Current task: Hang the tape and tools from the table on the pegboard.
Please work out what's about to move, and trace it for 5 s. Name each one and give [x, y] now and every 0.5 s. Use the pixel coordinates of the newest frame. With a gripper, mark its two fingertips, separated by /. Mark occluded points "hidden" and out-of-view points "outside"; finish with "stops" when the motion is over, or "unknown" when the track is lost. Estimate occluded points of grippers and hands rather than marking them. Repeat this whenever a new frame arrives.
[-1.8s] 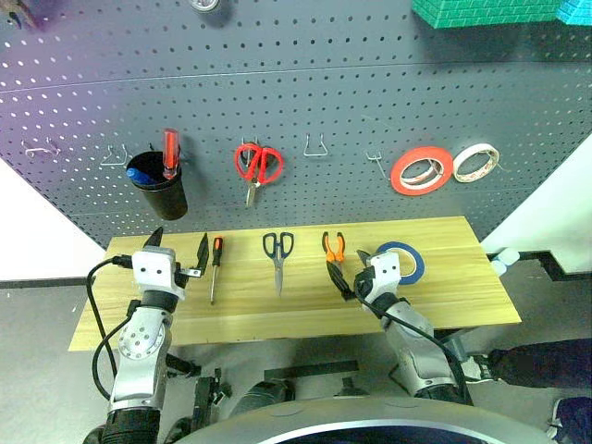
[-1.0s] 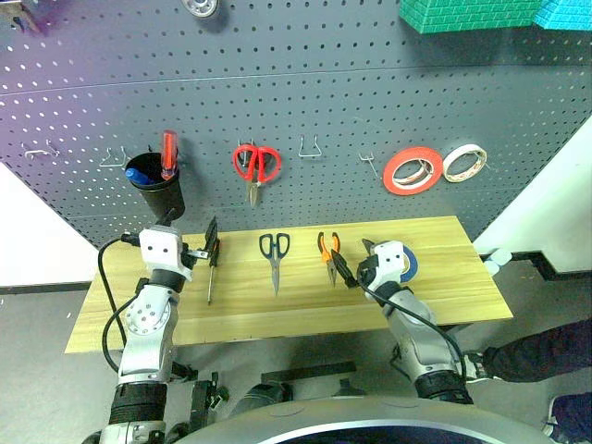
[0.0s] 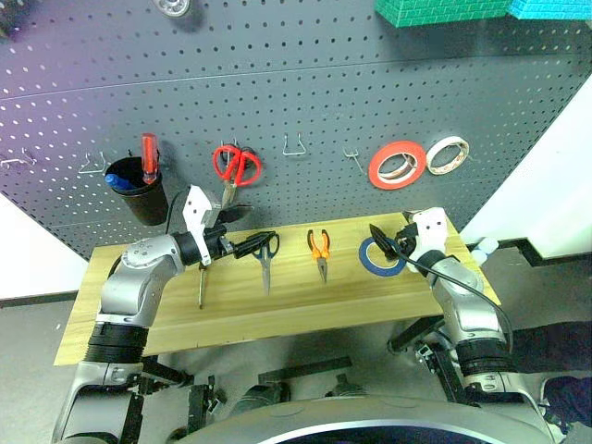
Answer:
blue tape roll: [382, 255] [385, 240] [388, 229] [390, 223] [392, 222] [394, 224] [407, 215] [429, 200] [441, 187] [421, 171] [410, 156]
orange-handled pliers: [320, 253] [321, 236] [323, 226] [323, 220] [323, 217] [323, 216] [323, 217] [323, 218] [322, 221] [322, 226] [321, 228]
left gripper: [253, 207]/[276, 232] [255, 213]/[279, 237] [257, 216]/[281, 241] [254, 218]/[279, 242] [253, 219]/[278, 242] [251, 218]/[277, 240] [255, 211]/[280, 237] [263, 203]/[285, 235] [270, 192]/[290, 227] [271, 188]/[290, 222] [268, 191]/[287, 224]
right gripper: [369, 224]/[403, 212] [367, 242]/[397, 228] [364, 241]/[392, 228] [362, 243]/[390, 229] [372, 240]/[387, 231] [379, 237]/[387, 231] [389, 226]/[397, 220] [405, 209]/[416, 203] [413, 193]/[424, 189] [391, 182]/[404, 177] [379, 171]/[394, 165]

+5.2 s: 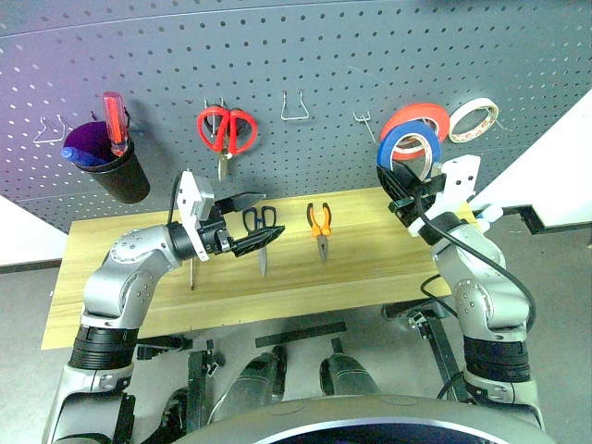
blue tape roll: [409, 151] [376, 145] [372, 141] [357, 139] [365, 141] [361, 140] [364, 140] [369, 134] [374, 126] [376, 125] [380, 124]
orange-handled pliers: [320, 228] [320, 228] [319, 228] [319, 228] [319, 228] [320, 228] [320, 228] [324, 225] [325, 220] stops
left gripper: [265, 195]/[285, 227] [264, 195]/[284, 228] [265, 199]/[286, 232] [265, 199]/[287, 232] [263, 199]/[285, 231] [251, 201]/[273, 232] [239, 203]/[263, 232] stops
right gripper: [376, 166]/[392, 160] [346, 162]/[362, 155] [343, 156]/[358, 150] [328, 159]/[351, 146] [316, 194]/[352, 179] [310, 208]/[339, 196] [302, 214]/[327, 203] [308, 218]/[331, 208] [312, 218]/[333, 209] stops

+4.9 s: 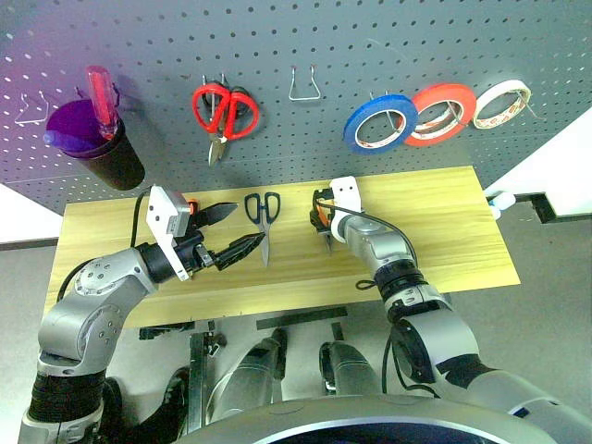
blue tape roll: [380, 124] [381, 124] [377, 124] [379, 123] [381, 123] [383, 125] [376, 134] [371, 142] [365, 147] [359, 153] [358, 154]
orange-handled pliers: [325, 218] [325, 214] [324, 212] [323, 212] [333, 201] [337, 178] [340, 162] [340, 126] [328, 97] [314, 70] [305, 58]
left gripper: [238, 204]/[265, 233] [238, 203]/[265, 233] [238, 203]/[265, 232] [238, 199]/[267, 228] [236, 195]/[264, 223] [230, 190]/[259, 216] [234, 174]/[264, 201] [239, 166]/[268, 194] [239, 165]/[269, 193] [238, 165]/[268, 192] [237, 169]/[268, 197]
right gripper: [312, 216]/[333, 209] [318, 217]/[330, 212] [316, 216]/[327, 212] [312, 216]/[323, 212] [319, 206]/[332, 200] [322, 183]/[339, 176] [324, 168]/[343, 160] [323, 136]/[346, 127] [311, 106]/[335, 98] [297, 79]/[322, 71] [287, 67]/[314, 61]

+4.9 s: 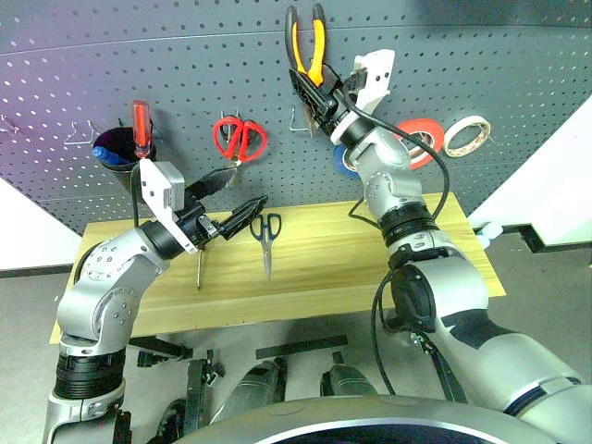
blue tape roll: [358, 154] [357, 154] [362, 154] [373, 152] [376, 152] [377, 151] stops
orange-handled pliers: [307, 60] [299, 52] [300, 44] [302, 49] [308, 45] [307, 56] [304, 66] [305, 64] [307, 60] [308, 56] [309, 52]
left gripper: [237, 168]/[268, 196] [236, 174]/[268, 202] [236, 175]/[269, 203] [237, 179]/[271, 206] [238, 180]/[271, 207] [236, 180]/[270, 207] [236, 182]/[269, 209] [236, 182]/[269, 209] [236, 182]/[269, 208] [235, 184]/[270, 210] [234, 187]/[269, 212]
right gripper: [290, 68]/[315, 63] [278, 61]/[306, 55] [280, 52]/[308, 48] [283, 58]/[310, 55] [289, 54]/[317, 49] [288, 65]/[317, 60] [287, 75]/[315, 70] [288, 73]/[317, 67] [289, 68]/[319, 62] [290, 64]/[321, 59] [291, 61]/[322, 56]

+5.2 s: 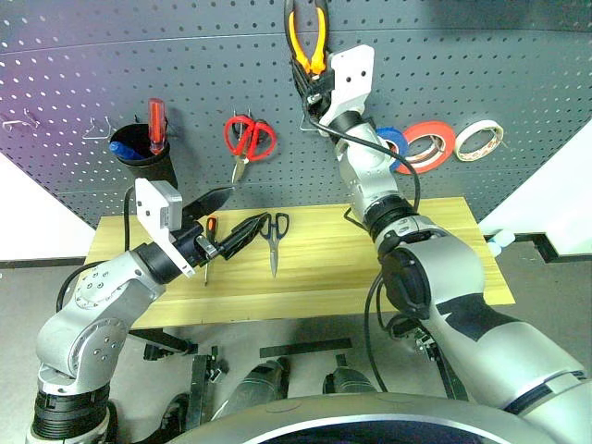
orange-handled pliers: [309, 51] [302, 62] [301, 61] [301, 57] [307, 60] [300, 81] [305, 83] [319, 95] [325, 94] stops
right gripper: [291, 60]/[322, 55] [285, 71]/[316, 64] [284, 70]/[316, 62] [284, 67]/[317, 57] [290, 69]/[325, 60] [287, 95]/[317, 80] [290, 95]/[324, 80] [288, 109]/[339, 91] [306, 109]/[351, 86] [304, 109]/[351, 86] [319, 163]/[359, 135]

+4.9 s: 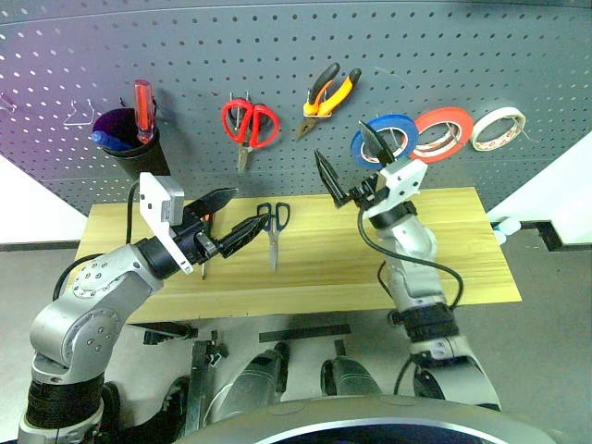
blue tape roll: [384, 142] [377, 138] [380, 132] [382, 126] [382, 123] [385, 121] [387, 118] [386, 118] [383, 117] [375, 116] [372, 116]
orange-handled pliers: [327, 98] [320, 95] [321, 89] [323, 82] [324, 77] [325, 74] [327, 70] [323, 71] [319, 71] [311, 71] [310, 71]
left gripper: [237, 189]/[270, 214] [234, 187]/[266, 204] [224, 207]/[266, 219] [213, 227]/[266, 234] [221, 227]/[272, 232] [232, 226]/[277, 230] [242, 224]/[281, 228] [245, 223]/[284, 226] [248, 222]/[286, 226] [248, 224]/[281, 227] [252, 227]/[273, 228]
right gripper: [315, 149]/[359, 121] [336, 221]/[360, 192] [357, 227]/[371, 191] [379, 233]/[383, 190] [383, 236]/[386, 191] [383, 234]/[386, 188] [382, 232]/[386, 186] [384, 230]/[388, 183] [384, 227]/[388, 179] [384, 223]/[391, 177] [384, 221]/[391, 175]

